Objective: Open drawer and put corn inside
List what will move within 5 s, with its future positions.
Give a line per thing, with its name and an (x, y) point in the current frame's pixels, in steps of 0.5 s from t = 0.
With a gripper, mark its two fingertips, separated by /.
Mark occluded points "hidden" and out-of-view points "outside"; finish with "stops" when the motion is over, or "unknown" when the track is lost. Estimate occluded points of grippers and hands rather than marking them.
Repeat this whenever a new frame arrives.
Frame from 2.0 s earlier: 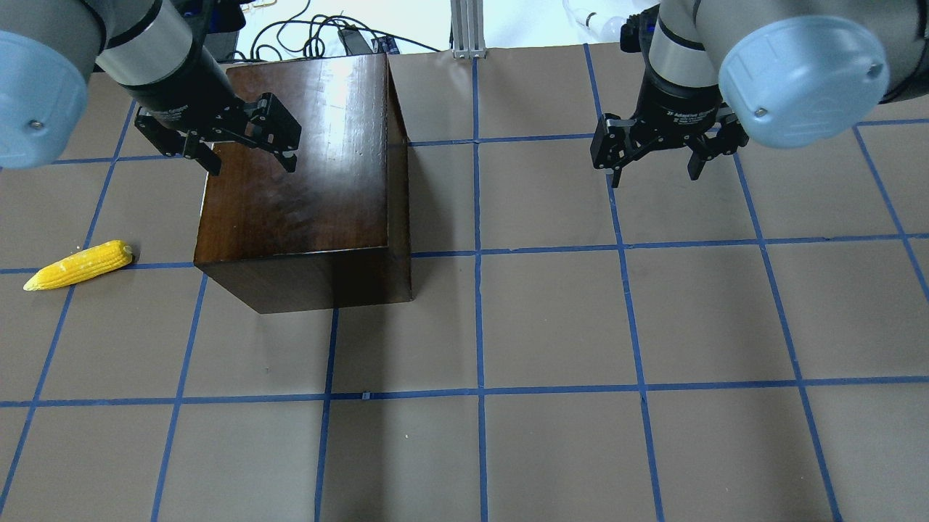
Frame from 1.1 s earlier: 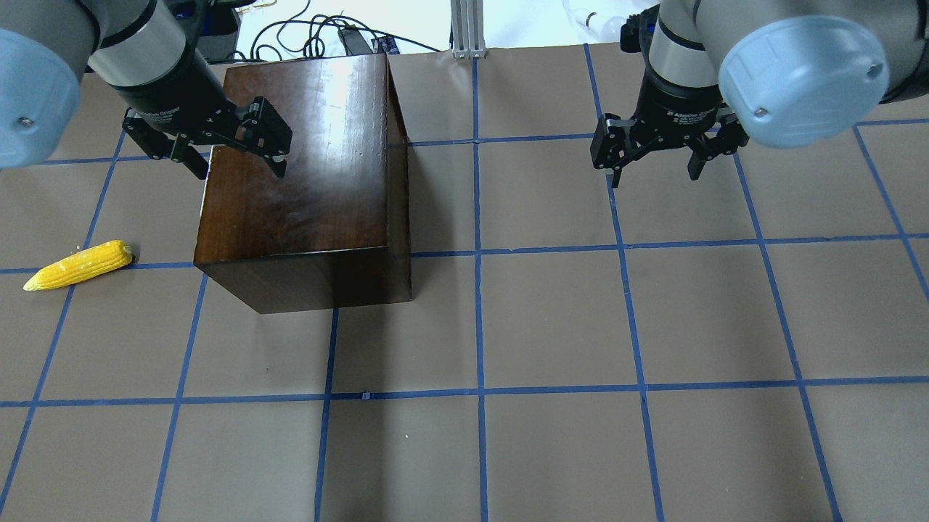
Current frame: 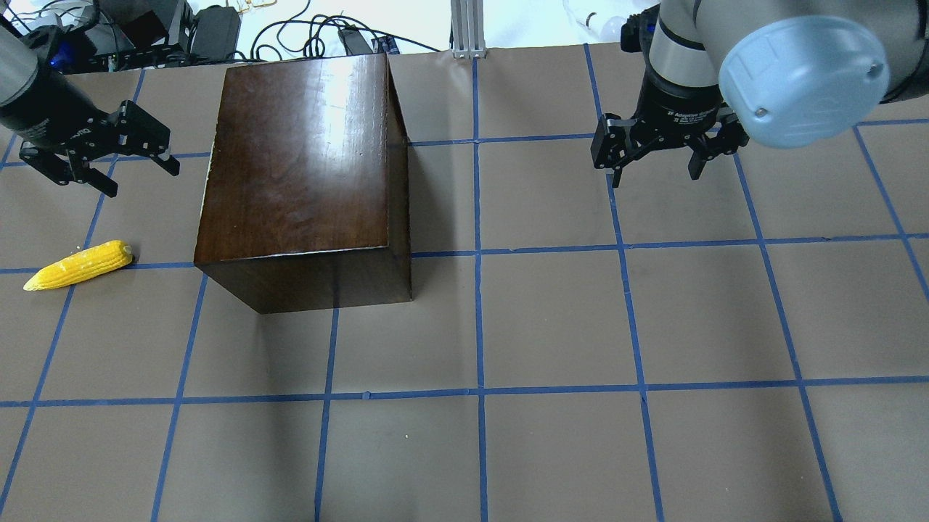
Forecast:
robot's left gripper: (120, 192)/(178, 172) (122, 202)/(171, 186) (142, 202)/(186, 190) (156, 202)/(196, 191) (167, 202)/(205, 190) (178, 201)/(214, 187) (183, 202)/(218, 188) (187, 205)/(222, 191) (185, 206)/(221, 190) (178, 200)/(216, 186) (165, 200)/(204, 187)

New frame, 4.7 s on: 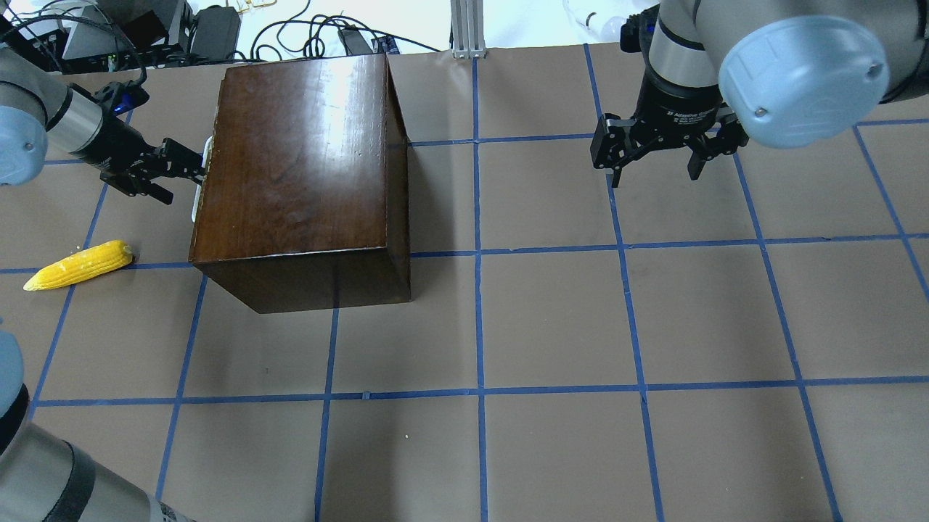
wooden drawer with handle: (234, 186) (219, 186) (203, 187) (192, 187) (187, 188) stops
robot's left gripper: (175, 200)/(213, 187) (154, 203)/(194, 189) (134, 206)/(174, 191) (119, 209)/(159, 192) (112, 210)/(151, 193) (106, 206)/(146, 189) (79, 196)/(125, 180) (53, 208)/(105, 186) (44, 220)/(97, 192) (32, 228)/(83, 194) (15, 244)/(57, 201)

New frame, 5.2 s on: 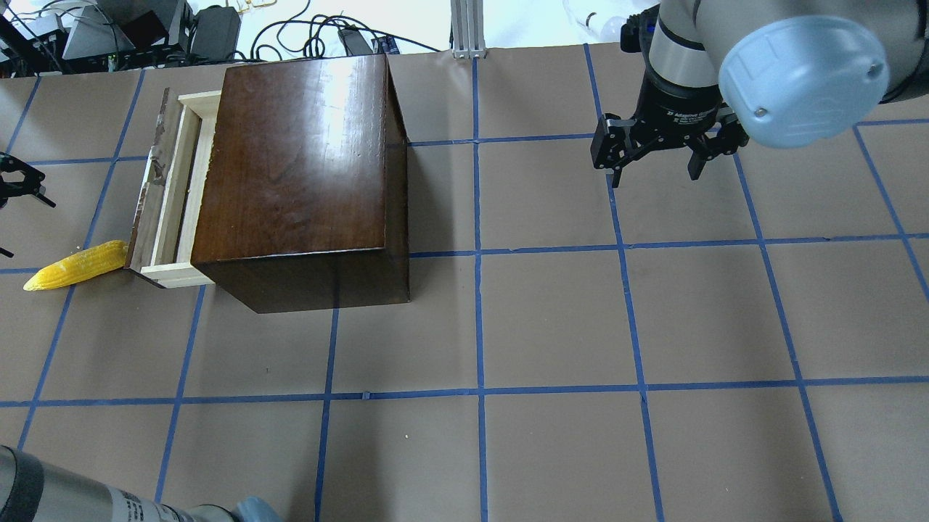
yellow corn cob: (81, 265) (81, 265) (81, 265) (81, 265) (81, 265) (81, 265) (83, 263) (88, 258) (84, 250) (55, 229) (25, 200)
robot's left gripper: (12, 252)/(50, 207) (11, 254)/(33, 206) (36, 262)/(44, 216) (60, 274)/(63, 231) (72, 278)/(74, 236) (80, 282)/(81, 242) (86, 277)/(87, 249) (97, 264)/(97, 250) (91, 254)/(91, 245) (62, 234)/(62, 225) (17, 202)/(19, 192)

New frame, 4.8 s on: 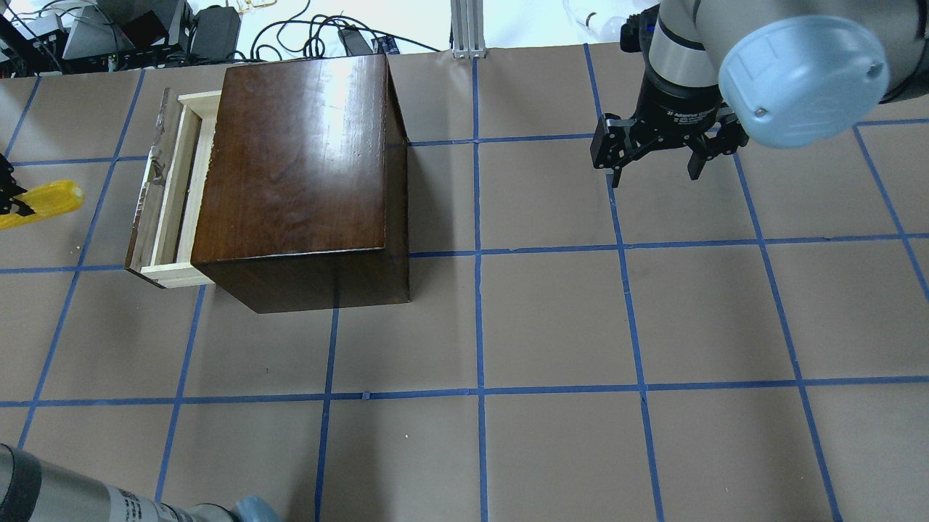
yellow corn cob: (29, 206) (16, 190) (14, 175) (32, 164) (59, 154) (87, 154) (117, 167) (142, 167) (158, 164) stops
robot's left gripper: (31, 211)/(32, 201) outside/(5, 179) (1, 178)/(8, 166) (22, 173)/(31, 162) (50, 153)/(60, 144) (81, 153)/(93, 146) (110, 169)/(123, 164) (138, 172)/(151, 169) (155, 165)/(168, 164) stops

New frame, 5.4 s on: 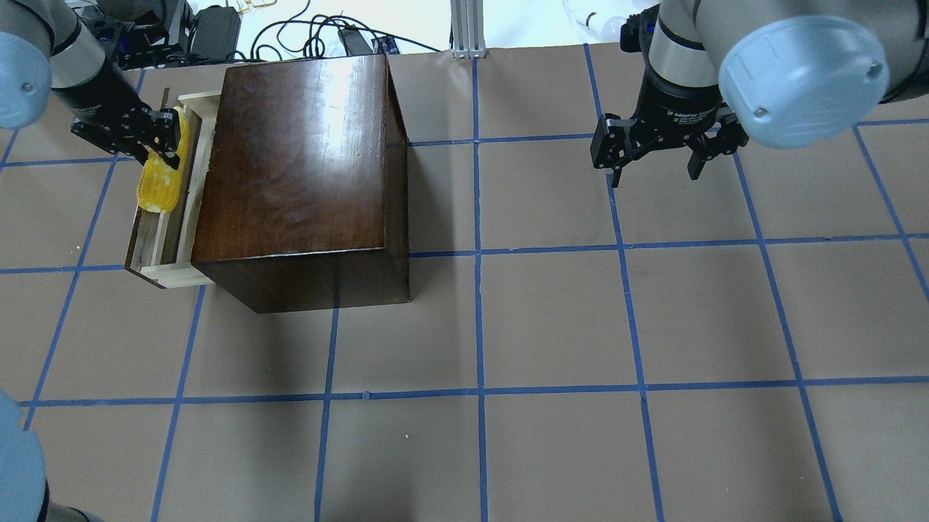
robot's left gripper: (155, 167)/(178, 166) (145, 165)/(184, 163) (116, 147)/(174, 143) (99, 132)/(166, 122) (157, 118)/(228, 108) (229, 146)/(301, 140) (226, 169)/(302, 166) (199, 164)/(278, 168) (209, 168)/(287, 171) stops

